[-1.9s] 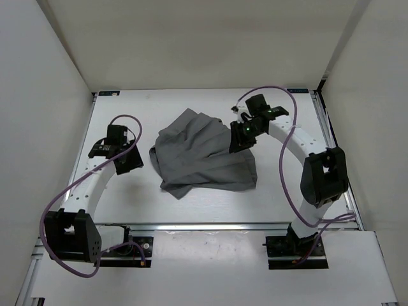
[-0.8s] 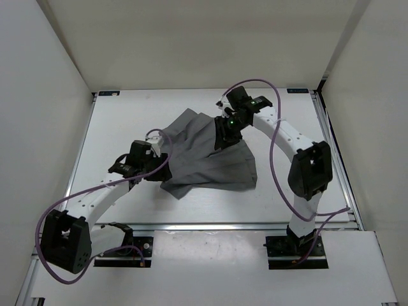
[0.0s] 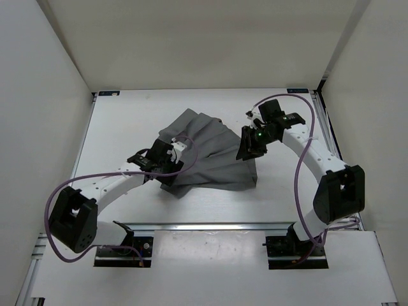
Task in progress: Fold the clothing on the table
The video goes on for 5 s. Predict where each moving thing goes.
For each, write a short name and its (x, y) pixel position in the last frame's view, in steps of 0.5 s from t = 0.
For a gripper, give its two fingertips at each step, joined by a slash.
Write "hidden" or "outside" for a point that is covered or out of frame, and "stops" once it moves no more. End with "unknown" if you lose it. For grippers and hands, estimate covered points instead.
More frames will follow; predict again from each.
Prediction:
gray pleated skirt: (201, 156) (201, 156) (213, 144) (226, 131) (217, 176) (216, 181) (216, 181) (217, 180) (221, 178) (224, 180) (213, 129)
robot's left gripper: (164, 175)/(173, 180) (162, 181)/(171, 186) (184, 174)/(184, 174) (179, 97)/(179, 97) (167, 186)/(167, 186) (164, 195)/(164, 195) (163, 195)/(163, 195) (163, 195)/(163, 195) (160, 187)/(160, 187) (162, 176)/(162, 176) (166, 115)/(166, 115)
robot's right gripper: (237, 158)/(242, 159) (240, 162)/(245, 163) (246, 160)/(251, 161) (261, 154)/(265, 156) (248, 157)/(255, 159) (223, 144)/(230, 145) (217, 157)/(224, 156) (217, 160)/(221, 160) (222, 151)/(222, 151) (248, 165)/(248, 165) (255, 114)/(255, 114)

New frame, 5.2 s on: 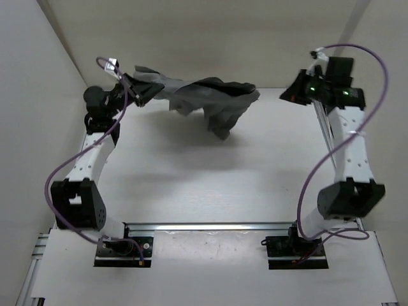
gray pleated skirt: (205, 98) (170, 151) (163, 167) (161, 171) (163, 166) (157, 170) (155, 172) (156, 172) (176, 167) (199, 161) (198, 159)
robot's left gripper: (164, 86)/(164, 86) (165, 184)/(165, 184) (167, 186)/(167, 186) (161, 173)/(161, 173) (154, 166)/(154, 166) (153, 178)/(153, 178) (152, 183)/(152, 183) (151, 185)/(151, 185) (170, 174)/(170, 174) (180, 158)/(180, 158) (175, 173)/(175, 173)
robot's right gripper: (279, 97)/(279, 97) (252, 180)/(256, 182) (231, 158)/(236, 159) (224, 161)/(229, 162) (219, 159)/(224, 161) (209, 178)/(211, 179) (205, 179)/(209, 182) (204, 188)/(204, 188) (240, 173)/(240, 173) (236, 190)/(249, 192) (231, 186)/(240, 189)

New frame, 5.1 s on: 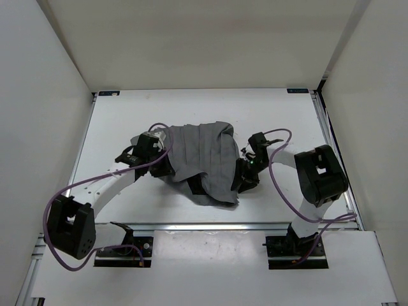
gray pleated skirt: (197, 159) (202, 158) (206, 146) (208, 158) (208, 159) (208, 158) (207, 158) (205, 159) (201, 162) (200, 164) (198, 166)
robot's left gripper: (174, 173)/(174, 173) (167, 172)/(167, 172) (169, 163)/(169, 163) (157, 193)/(167, 190) (162, 193)/(171, 188) (172, 185)/(172, 185) (170, 170)/(170, 170) (165, 183)/(165, 183) (160, 186)/(160, 186) (161, 192)/(161, 192) (161, 194)/(161, 194)
robot's right gripper: (232, 189)/(238, 191) (237, 190)/(237, 190) (249, 165)/(249, 165) (252, 181)/(252, 181) (252, 181)/(252, 181) (250, 182)/(250, 182) (255, 175)/(255, 175) (252, 182)/(252, 182) (257, 176)/(263, 178) (239, 187)/(245, 191) (237, 189)/(241, 192)

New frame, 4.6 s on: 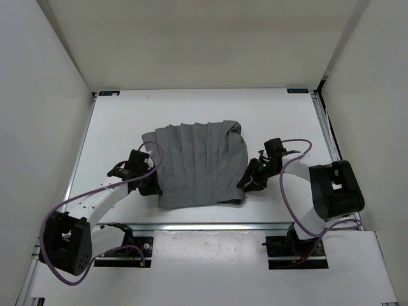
gray pleated skirt: (200, 164) (197, 167) (203, 141) (210, 135) (209, 148) (209, 164) (214, 172) (217, 141) (216, 134) (215, 177) (216, 184)
robot's left gripper: (161, 192)/(161, 192) (161, 195)/(161, 195) (166, 174)/(166, 174) (165, 114)/(165, 114) (160, 126)/(160, 126) (160, 154)/(160, 154) (164, 143)/(164, 143) (173, 109)/(173, 109) (174, 143)/(174, 143) (171, 196)/(175, 192) (174, 200)/(175, 200)
robot's right gripper: (238, 185)/(244, 190) (237, 193)/(238, 194) (248, 156)/(248, 156) (259, 119)/(259, 119) (265, 119)/(265, 119) (276, 146)/(276, 146) (267, 138)/(267, 138) (266, 103)/(266, 103) (262, 142)/(262, 142) (261, 194)/(264, 195) (264, 199)/(265, 200)

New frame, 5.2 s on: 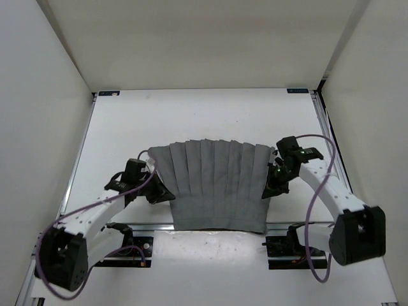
gray pleated skirt: (216, 184) (217, 185) (216, 160) (215, 158) (215, 157) (215, 157) (215, 157) (215, 156) (217, 141) (210, 166) (204, 163)
robot's left gripper: (174, 197)/(174, 197) (174, 180)/(174, 180) (175, 154)/(175, 154) (173, 146)/(181, 144) (160, 194)/(171, 191) (171, 197)/(177, 195) (178, 195)/(178, 195) (178, 195)/(178, 195) (180, 167)/(180, 167) (166, 176)/(166, 176) (168, 169)/(168, 169)
robot's right gripper: (263, 197)/(263, 197) (257, 187)/(257, 187) (252, 156)/(252, 156) (254, 135)/(261, 136) (258, 177)/(270, 181) (259, 183)/(271, 187) (255, 191)/(265, 196) (256, 196)/(258, 198) (260, 170)/(260, 170) (255, 193)/(255, 193) (255, 170)/(255, 171)

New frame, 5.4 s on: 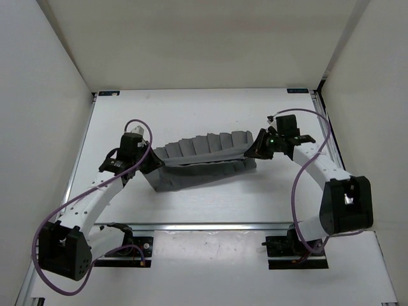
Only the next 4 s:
gray pleated skirt: (200, 161) (199, 158) (197, 154) (202, 154) (206, 165) (208, 175) (208, 175) (206, 175) (214, 176)
robot's left gripper: (162, 163)/(162, 163) (147, 166)/(154, 161) (155, 156)/(155, 156) (171, 170)/(171, 170) (170, 175)/(170, 175) (158, 155)/(158, 155) (145, 166)/(145, 166) (154, 166)/(154, 166) (161, 167)/(161, 167)
robot's right gripper: (246, 154)/(247, 155) (233, 131)/(236, 133) (237, 115)/(239, 116) (235, 141)/(235, 141) (250, 178)/(250, 178) (259, 180)/(270, 184) (261, 183)/(271, 189) (251, 175)/(258, 182) (247, 180)/(247, 180)

